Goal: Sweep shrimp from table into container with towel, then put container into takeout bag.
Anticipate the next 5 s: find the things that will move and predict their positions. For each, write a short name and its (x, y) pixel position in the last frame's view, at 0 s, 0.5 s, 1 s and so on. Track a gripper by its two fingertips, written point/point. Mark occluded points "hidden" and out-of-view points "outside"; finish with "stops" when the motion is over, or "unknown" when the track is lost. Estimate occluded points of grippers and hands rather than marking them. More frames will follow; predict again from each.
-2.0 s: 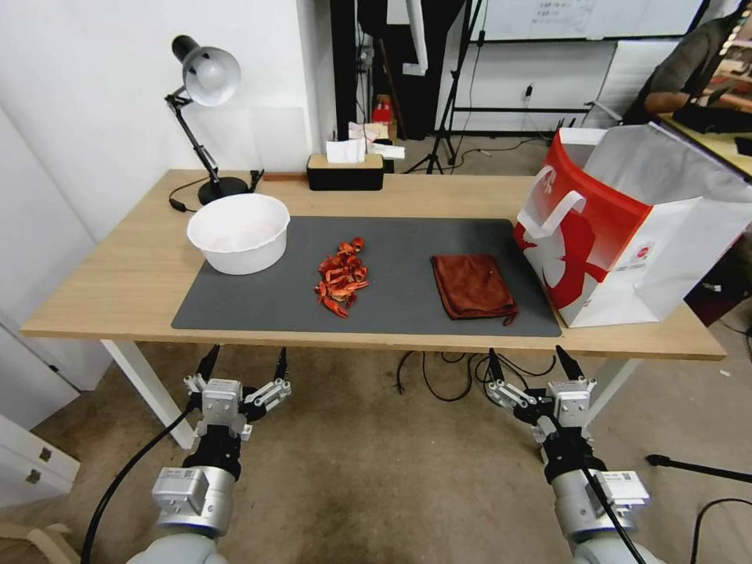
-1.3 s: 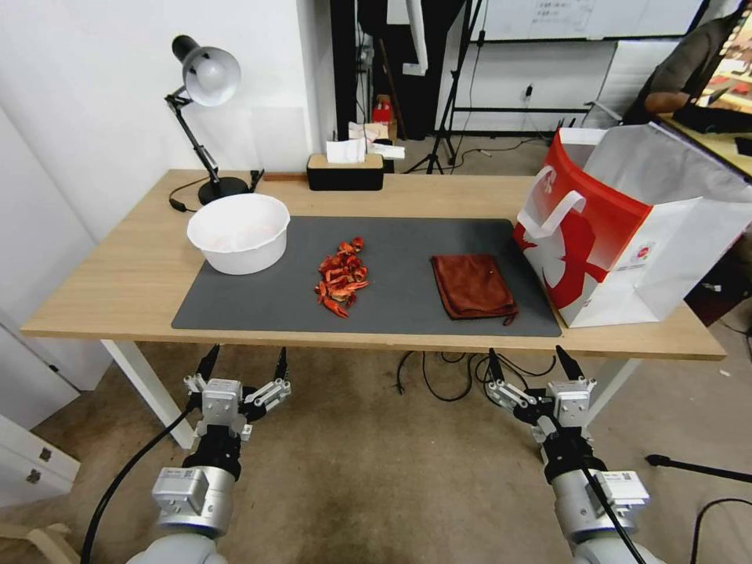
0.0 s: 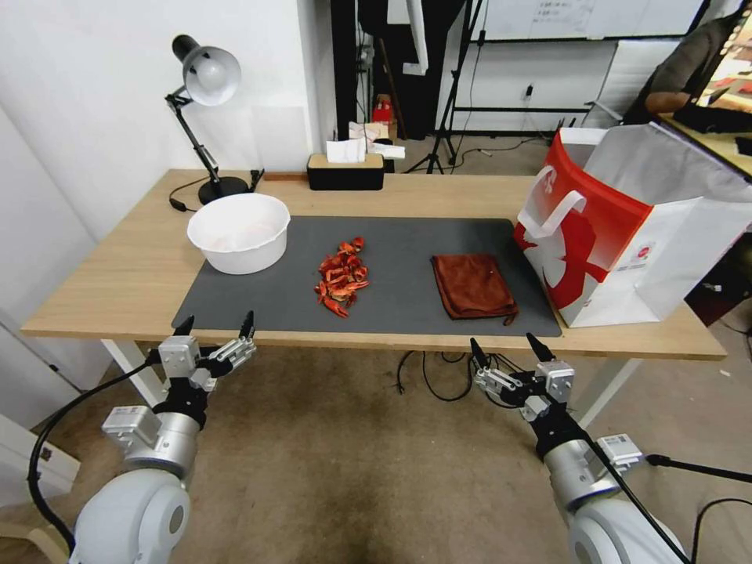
robot's left gripper: (193, 320)/(249, 315) (192, 321)/(248, 317) (179, 309)/(236, 304) (141, 216)/(196, 218) (198, 166)/(237, 189) (226, 226)/(227, 268) (219, 234)/(216, 273) (231, 237)/(227, 276) (237, 243)/(233, 266) (233, 259)/(233, 260) (232, 251)/(232, 251)
robot's right gripper: (529, 335)/(474, 340) (531, 330)/(476, 336) (531, 334)/(476, 339) (533, 334)/(477, 339) (536, 337)/(480, 342) (539, 338)/(484, 344) (544, 343)/(488, 348) stops

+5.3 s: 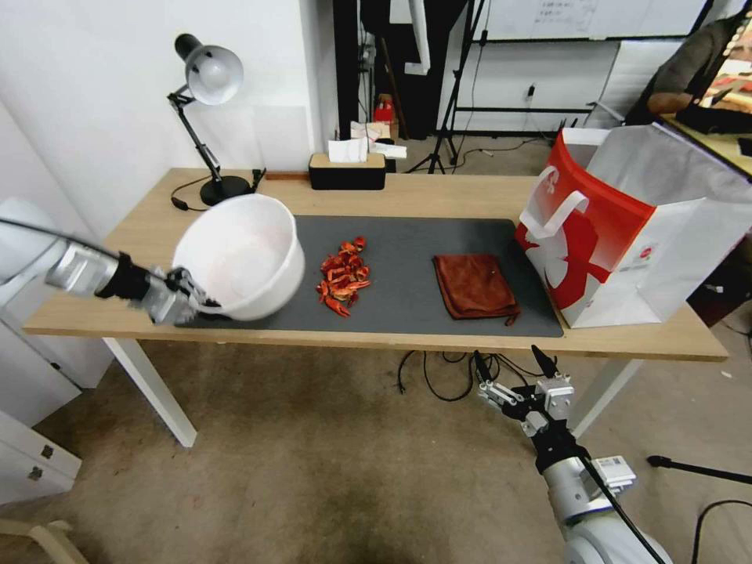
white plastic bowl: (239, 257) (274, 365) (277, 434) (296, 413) (308, 395) (314, 389) stops
robot's left gripper: (227, 312)/(227, 312) (237, 393)/(237, 393) (232, 476)/(232, 477) (258, 469)/(258, 469) (280, 433)/(280, 433) (284, 422)/(284, 422) (286, 418)/(285, 418) (282, 418)/(282, 419) stops
robot's right gripper: (534, 347)/(478, 353) (535, 351)/(479, 355) (541, 351)/(484, 355) (543, 352)/(486, 356) (551, 346)/(496, 344) (539, 323)/(490, 320) (523, 280)/(476, 281) (512, 257)/(466, 261) (503, 262)/(457, 268) (502, 276)/(457, 281) (490, 282)/(466, 284)

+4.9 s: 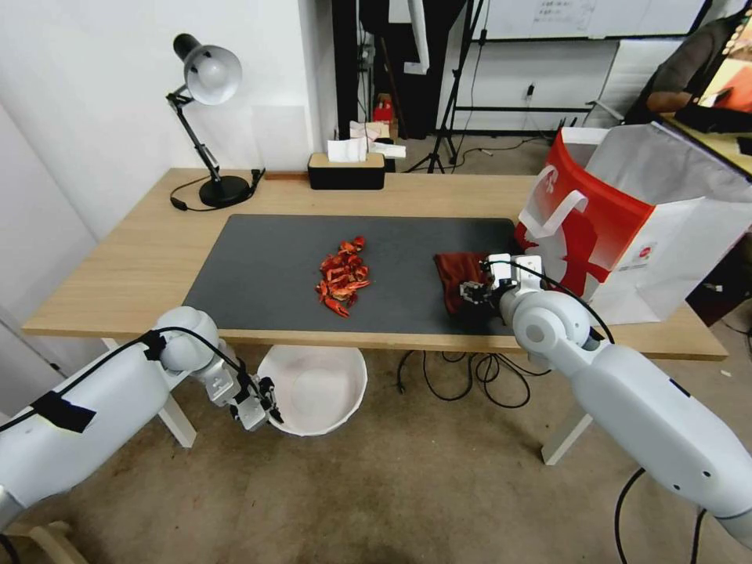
reddish-brown towel: (472, 285) (472, 283) (465, 259) (422, 231) (391, 222) (381, 224) (373, 238) (362, 246) (351, 255) (349, 261) (351, 268)
pile of red shrimp shells: (342, 277) (342, 277) (342, 277) (342, 277) (342, 277) (342, 277) (341, 278) (338, 282) (335, 285) (331, 290) (331, 295)
robot's right gripper: (491, 282)/(462, 284) (481, 279)/(476, 280) (474, 267)/(472, 267) (427, 222)/(424, 223) (397, 210)/(395, 210) (385, 221)/(383, 222) (380, 242)/(378, 243) (371, 249)/(369, 250) (361, 263)/(360, 264) (360, 269)/(358, 270) (363, 276)/(362, 277)

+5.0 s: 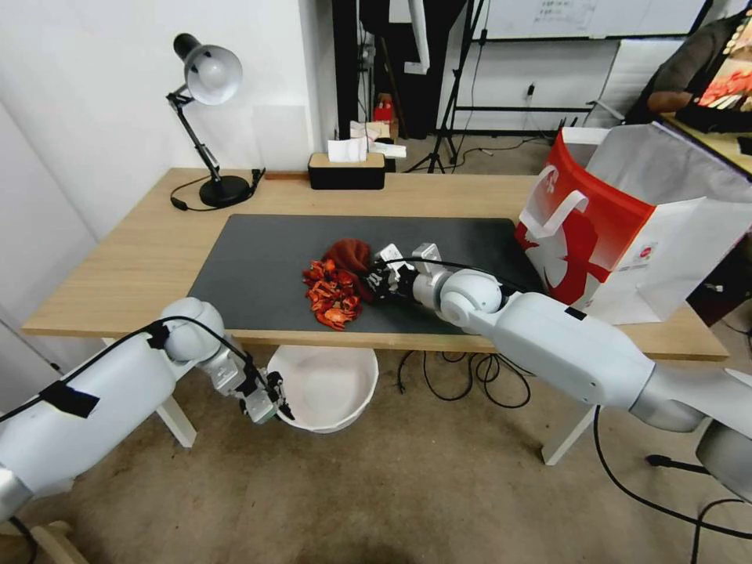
white plastic bowl: (322, 383) (335, 372) (334, 375) (334, 375) (335, 375) (335, 375) (334, 374) (330, 372) (325, 369) stops
reddish-brown towel: (351, 268) (354, 271) (356, 280) (356, 288) (351, 294) (342, 297) (342, 300) (344, 303) (343, 307) (342, 311) (342, 314)
pile of red shrimp shells: (331, 295) (333, 296) (333, 300) (330, 304) (327, 309) (318, 319) (314, 325) (311, 330) (307, 334) stops
robot's left gripper: (290, 417)/(290, 417) (301, 402)/(300, 403) (301, 407)/(300, 407) (303, 410)/(302, 410) (304, 410)/(304, 410) (305, 410)/(304, 410) (304, 410)/(304, 411) (296, 404)/(296, 404) (290, 399)/(290, 399) stops
robot's right gripper: (363, 276)/(362, 277) (367, 280)/(365, 281) (366, 284)/(364, 285) (365, 292)/(364, 293) (362, 295)/(360, 297) (350, 297)/(349, 299) (349, 303)/(347, 304) (353, 302)/(351, 303) (350, 308)/(348, 310) stops

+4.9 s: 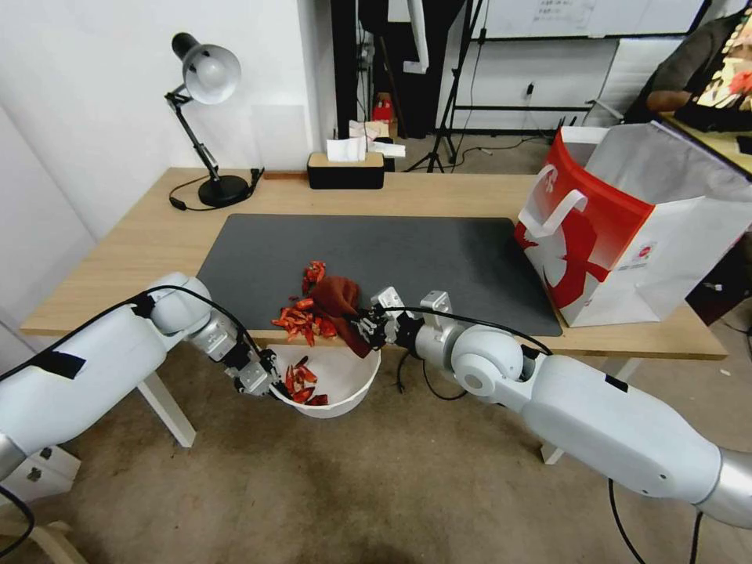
white plastic bowl: (323, 369) (324, 367) (325, 367) (324, 367) (322, 367) (322, 366) (322, 366) (321, 367) (307, 369) (300, 368) (295, 367)
reddish-brown towel: (342, 313) (343, 317) (343, 320) (342, 322) (342, 325) (343, 331) (342, 334) (341, 324) (350, 226) (340, 235) (328, 247)
pile of red shrimp shells: (304, 336) (304, 337) (304, 339) (302, 341) (302, 344) (301, 345) (300, 348) (300, 350) (295, 349) (292, 347) (289, 346)
robot's left gripper: (288, 398)/(288, 398) (288, 394)/(288, 394) (289, 394)/(289, 394) (288, 395)/(288, 395) (284, 393)/(284, 394) (286, 392)/(286, 392) (288, 393)/(288, 393) (285, 394)/(285, 394) (270, 399)/(270, 399) (260, 399)/(259, 399) (264, 397)/(264, 397)
robot's right gripper: (349, 313)/(347, 314) (352, 318)/(350, 320) (350, 322)/(348, 324) (351, 323)/(349, 324) (352, 324)/(350, 325) (351, 334)/(349, 335) (354, 345)/(352, 346) (355, 317)/(352, 318) (357, 224)/(355, 225) (354, 226)/(352, 227) (333, 251)/(331, 252)

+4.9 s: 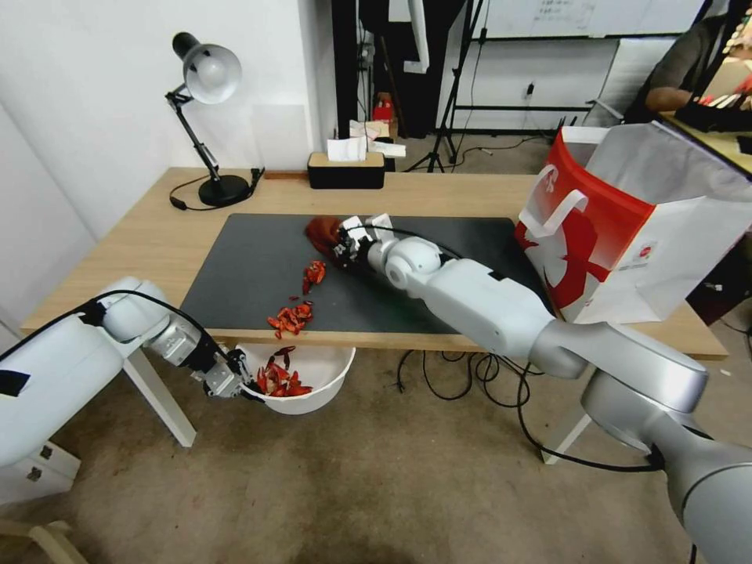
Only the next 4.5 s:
reddish-brown towel: (331, 242) (313, 264) (297, 282) (284, 295) (274, 315) (275, 330) (272, 315) (277, 248) (402, 226) (419, 247)
pile of red shrimp shells: (289, 345) (289, 347) (283, 345) (278, 351) (278, 364) (278, 369) stops
robot's right gripper: (334, 246)/(332, 247) (321, 274)/(319, 275) (309, 296)/(307, 298) (296, 308)/(294, 310) (285, 324)/(283, 326) (286, 335)/(284, 337) (275, 346)/(274, 348) (289, 244)/(287, 245) (402, 222)/(399, 223) (423, 243)/(417, 243)

